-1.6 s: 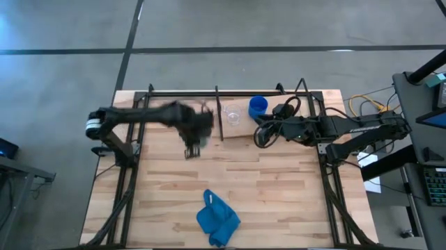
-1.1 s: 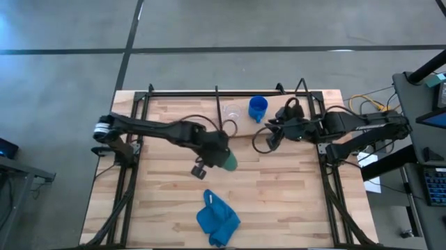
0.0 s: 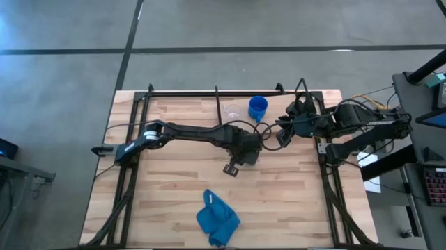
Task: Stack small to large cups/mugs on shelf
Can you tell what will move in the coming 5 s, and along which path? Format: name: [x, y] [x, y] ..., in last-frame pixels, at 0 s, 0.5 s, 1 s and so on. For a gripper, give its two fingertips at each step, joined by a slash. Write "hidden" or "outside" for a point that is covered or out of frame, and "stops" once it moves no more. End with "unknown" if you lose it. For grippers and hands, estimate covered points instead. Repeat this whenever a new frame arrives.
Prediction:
robot's left gripper: [244, 160]/[244, 160] [245, 158]/[244, 160] [252, 153]/[250, 156] [241, 142]/[240, 146] [227, 128]/[226, 131] [219, 120]/[219, 124] [212, 113]/[212, 117] stops
robot's right gripper: [275, 121]/[278, 119] [275, 121]/[278, 119] [275, 124]/[278, 122] [272, 142]/[274, 140] [258, 159]/[260, 155] [249, 165]/[251, 161] [247, 168]/[250, 164] [247, 169]/[250, 166] [249, 168]/[249, 168] [262, 159]/[262, 159] [274, 144]/[274, 144]

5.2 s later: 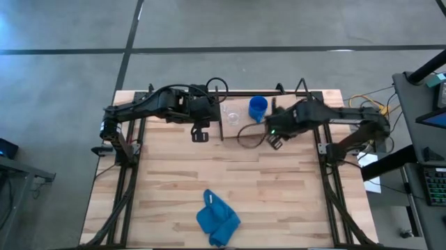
robot's right gripper: [282, 133]/[282, 133] [284, 111]/[284, 111] [282, 104]/[282, 104] [278, 108]/[278, 108] [277, 108]/[277, 108] [277, 109]/[278, 109] [278, 111]/[278, 111] [276, 111]/[276, 111] [276, 112]/[276, 112] [277, 109]/[277, 109] [276, 108]/[276, 108]

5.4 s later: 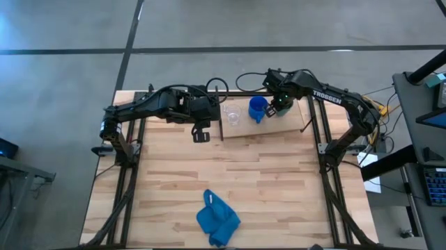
robot's left gripper: [210, 112]/[210, 116] [210, 112]/[210, 116] [210, 112]/[210, 116] [210, 112]/[210, 116] [210, 112]/[210, 116] [210, 112]/[210, 116] [210, 112]/[210, 116] [210, 112]/[210, 116] [199, 109]/[200, 113] [189, 105]/[191, 108] [190, 109]/[191, 112]
robot's right gripper: [276, 108]/[276, 107] [274, 107]/[274, 106] [278, 109]/[279, 109] [278, 112]/[278, 112] [278, 112]/[278, 112] [277, 113]/[279, 112] [279, 113]/[281, 111] [284, 107]/[286, 106] [285, 119]/[286, 118] [287, 135]/[288, 133] [288, 130]/[289, 127]

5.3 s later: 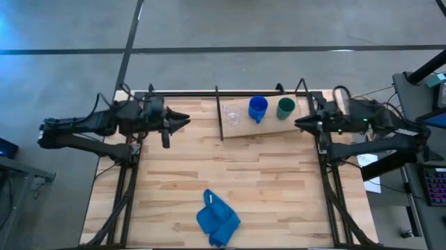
robot's left gripper: [189, 114]/[189, 117] [187, 120]/[188, 123] [180, 121]/[180, 124] [178, 127]/[177, 130] [176, 133]/[176, 136] [166, 138]/[165, 139] [173, 145]/[173, 146] [176, 146]/[176, 147] [178, 149]/[178, 149] stops
robot's right gripper: [292, 125]/[292, 123] [309, 128]/[308, 126] [309, 130]/[308, 127] [297, 137]/[297, 134] [293, 141]/[292, 138] [293, 144]/[292, 141] [291, 146]/[290, 144] [290, 149]/[289, 146] [287, 152]/[286, 150] stops

